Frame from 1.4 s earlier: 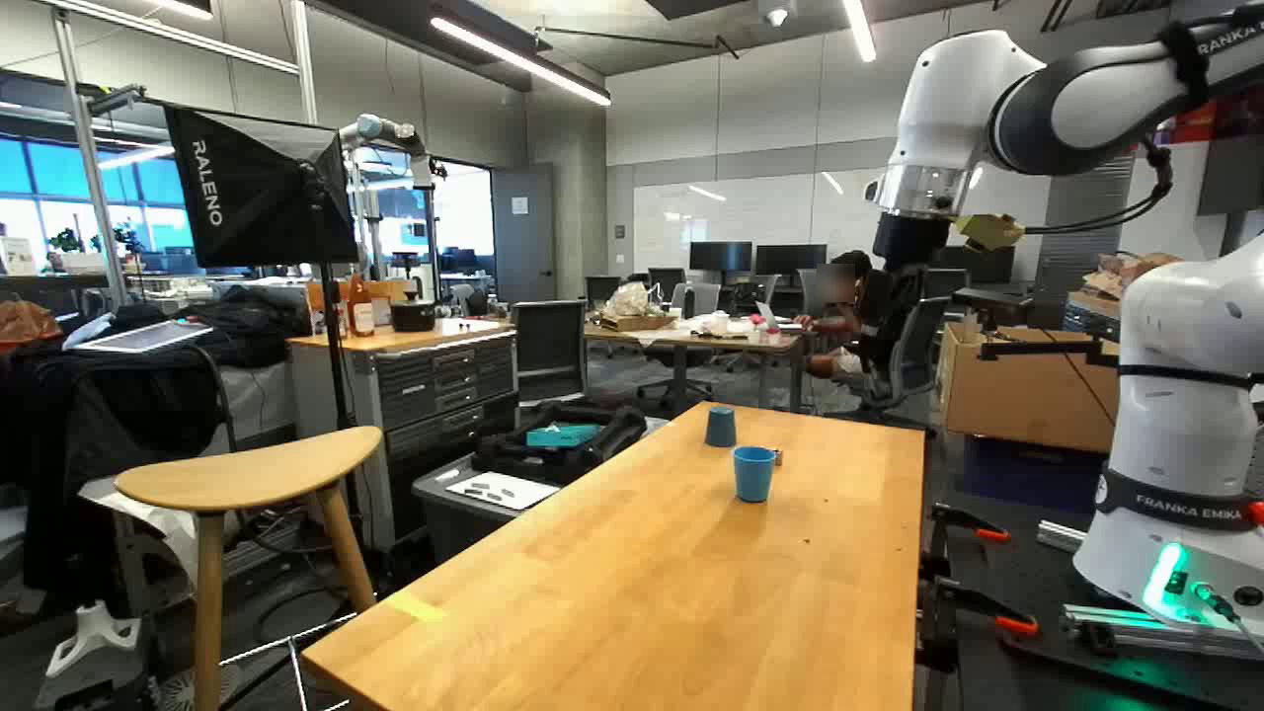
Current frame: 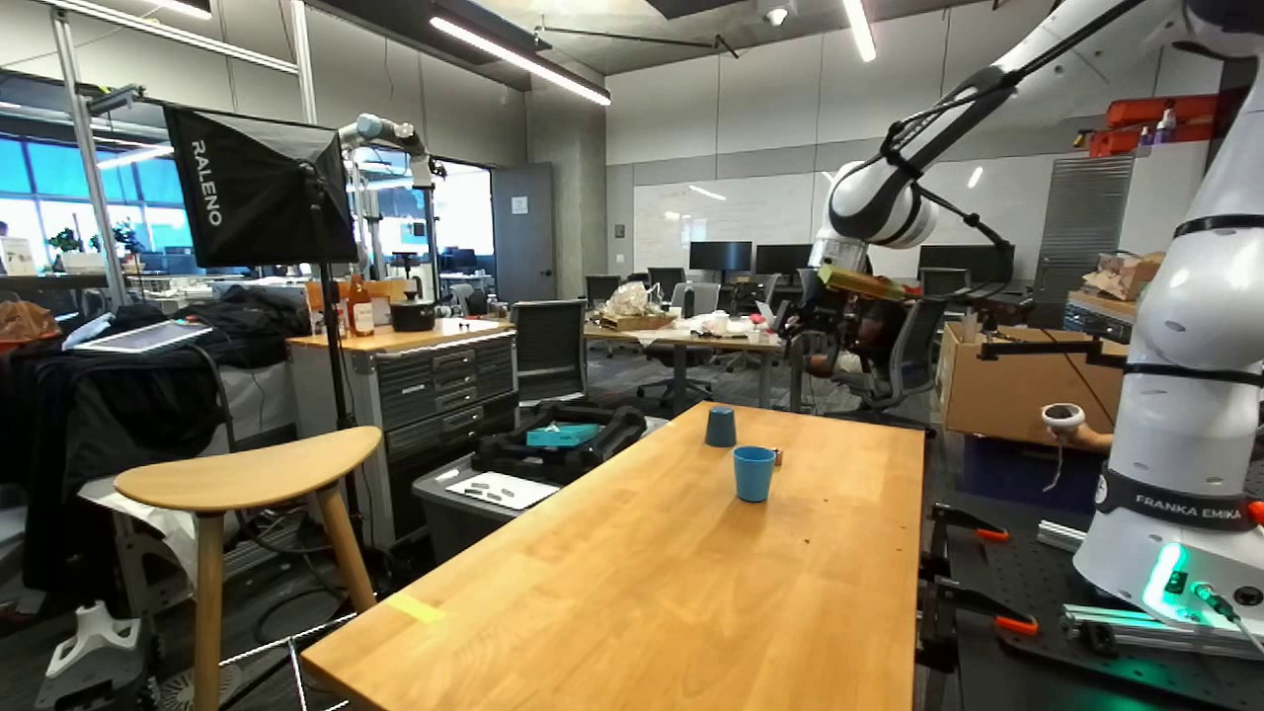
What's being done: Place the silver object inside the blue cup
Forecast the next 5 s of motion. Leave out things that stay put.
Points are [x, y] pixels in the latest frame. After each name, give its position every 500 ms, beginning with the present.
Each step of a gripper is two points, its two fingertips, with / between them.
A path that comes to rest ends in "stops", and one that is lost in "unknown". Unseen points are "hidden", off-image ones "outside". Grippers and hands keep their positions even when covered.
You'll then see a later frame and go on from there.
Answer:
small silver object: [770, 456] [770, 456] [770, 456] [770, 456] [770, 456] [770, 456] [769, 456] [767, 456] [765, 456] [744, 424] [737, 395]
gripper: [829, 366]/[786, 359] [801, 408]/[759, 401] [781, 455]/[741, 450] [771, 465]/[731, 460] [780, 472]/[738, 468] [776, 478]/[746, 474] [777, 479]/[750, 476] [782, 471]/[740, 465] [772, 475]/[754, 472] [753, 435]/[738, 432] [748, 404]/[732, 400]

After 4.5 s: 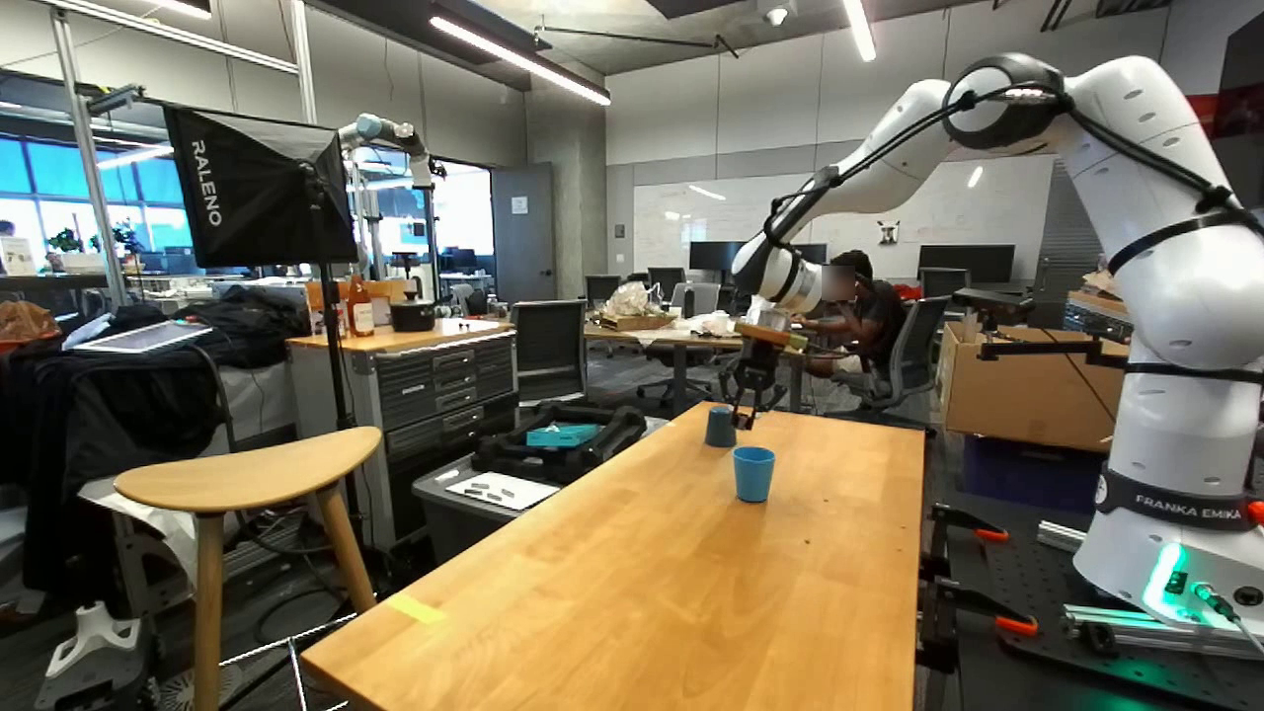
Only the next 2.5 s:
small silver object: [743, 421] [738, 397] [754, 427] [754, 446] hidden hidden
gripper: [751, 431]/[736, 427] [750, 406]/[733, 402] [766, 436]/[749, 433] [767, 456]/[751, 453] [774, 459]/[742, 453] [757, 455]/[751, 454]

